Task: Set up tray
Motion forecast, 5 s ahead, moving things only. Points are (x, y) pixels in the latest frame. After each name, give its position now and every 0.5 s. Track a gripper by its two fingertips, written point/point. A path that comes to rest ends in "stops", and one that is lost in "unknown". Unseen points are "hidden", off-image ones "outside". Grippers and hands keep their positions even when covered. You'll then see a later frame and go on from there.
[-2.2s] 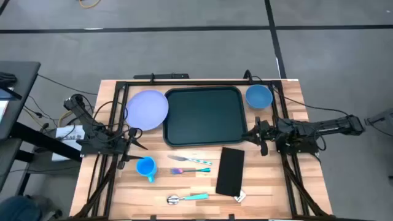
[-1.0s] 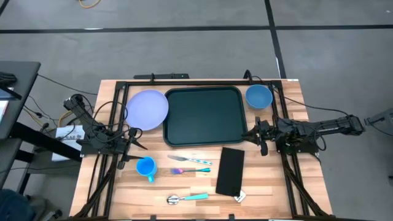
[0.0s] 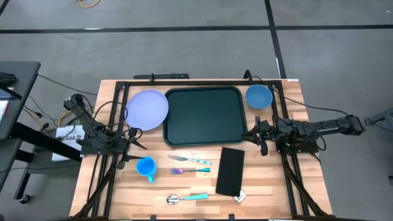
robot's left gripper: (147, 151)/(145, 158) (147, 151)/(145, 158) (147, 151)/(145, 158) (147, 151)/(145, 158) (147, 151)/(145, 158) (148, 150)/(145, 158) (146, 154)/(142, 161) (144, 154)/(141, 162) (145, 167)/(141, 175) stops
robot's right gripper: (242, 139)/(241, 136) (242, 139)/(241, 136) (242, 139)/(241, 136) (242, 139)/(241, 136) (242, 139)/(241, 136) (241, 135)/(241, 133) (244, 129)/(244, 126) (247, 120)/(247, 118) (249, 115)/(249, 113) stops

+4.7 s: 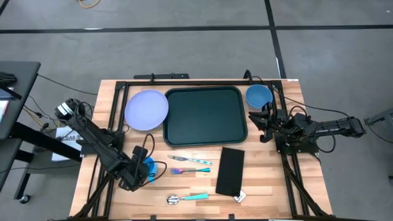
blue mug: (147, 168) (147, 168) (147, 168) (144, 166) (150, 159) (166, 131) (176, 98) (179, 90) (176, 87) (180, 90) (178, 92)
robot's left gripper: (142, 165)/(139, 173) (143, 166)/(140, 173) (143, 167)/(140, 173) (138, 173)/(138, 173) (145, 168)/(145, 168) (164, 139)/(164, 139) (172, 99)/(172, 99) (182, 93)/(182, 93) (177, 92)/(177, 93) (181, 96)/(181, 96) (178, 97)/(178, 97)

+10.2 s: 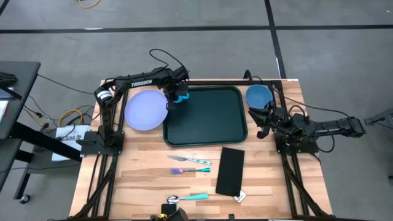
robot's left gripper: (176, 100)/(176, 100) (175, 100)/(175, 101) (175, 99)/(175, 101) (175, 98)/(175, 102) (174, 94)/(174, 99) (169, 87)/(169, 91) (148, 112)/(148, 118) (142, 127)/(143, 132) (145, 129)/(145, 134) (146, 123)/(149, 127) (149, 126)/(150, 130)

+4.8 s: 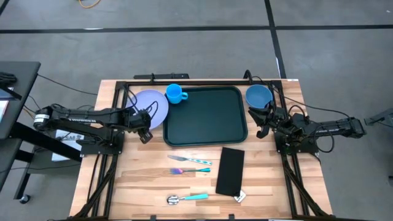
lavender plate: (147, 110) (147, 110) (147, 110) (147, 110) (147, 110) (147, 110) (146, 110) (146, 110) (145, 110) (146, 112) (154, 117)
robot's left gripper: (145, 124)/(148, 129) (157, 126)/(158, 130) (157, 123)/(159, 128) (156, 123)/(157, 128) (156, 123)/(157, 128) (156, 126)/(157, 130) (155, 126)/(157, 130) (155, 128)/(155, 128) (154, 128)/(154, 128) (154, 130)/(154, 130) (158, 138)/(158, 138)

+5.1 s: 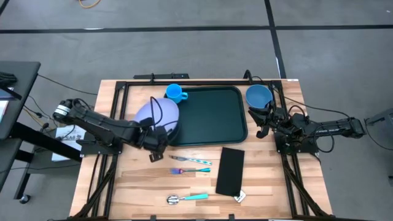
lavender plate: (156, 118) (172, 123) (193, 132) (199, 127) (198, 120) (196, 119) stops
robot's left gripper: (160, 139)/(160, 139) (162, 146)/(162, 146) (174, 147)/(174, 147) (184, 142)/(184, 142) (181, 137)/(181, 137) (180, 135)/(180, 135) stops

